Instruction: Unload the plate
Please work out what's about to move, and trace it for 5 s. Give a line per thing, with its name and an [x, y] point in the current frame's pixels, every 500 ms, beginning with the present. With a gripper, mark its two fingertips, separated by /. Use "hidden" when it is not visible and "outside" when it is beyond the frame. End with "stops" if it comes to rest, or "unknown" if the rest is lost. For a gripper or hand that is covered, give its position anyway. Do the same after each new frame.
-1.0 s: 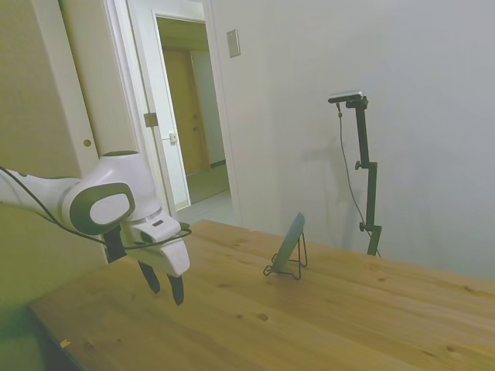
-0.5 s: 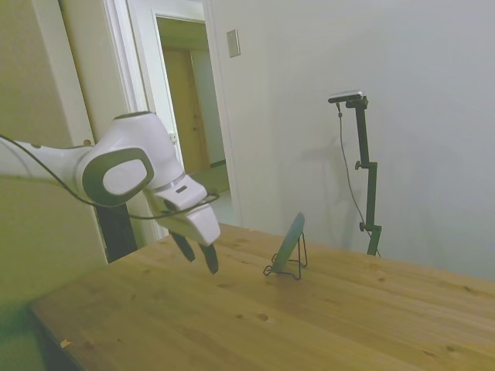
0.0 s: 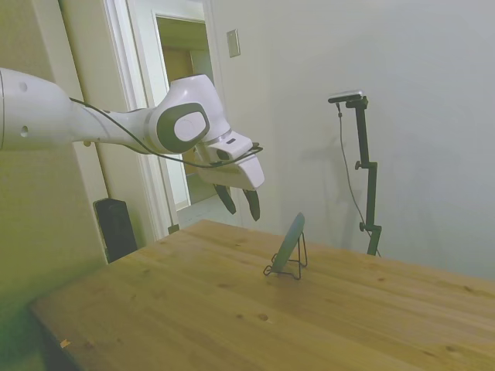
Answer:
green plate: [288, 243] [288, 243] [288, 243] [288, 243] [288, 243] [288, 243] [288, 243] [285, 237] [258, 209] [207, 209] [176, 228]
gripper: [254, 220]/[233, 214] [257, 219]/[237, 216] [287, 208]/[268, 211] [308, 217]/[288, 221] [311, 224]/[291, 227] [309, 227]/[291, 229] [303, 228]/[293, 229] [299, 222]/[298, 222] [273, 197]/[273, 197] [226, 203]/[226, 203] [196, 225]/[196, 225]

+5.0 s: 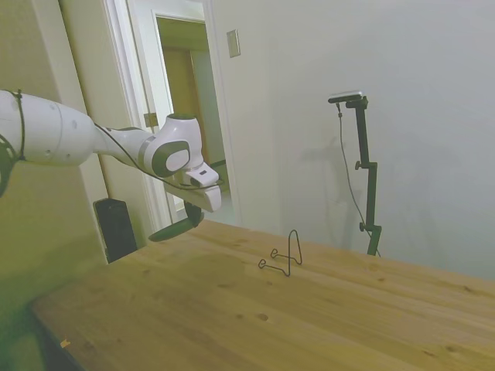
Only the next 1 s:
green plate: [176, 228] [182, 282] [186, 298]
gripper: [196, 225]/[196, 225] [206, 282]/[206, 282] [210, 306]/[210, 306]

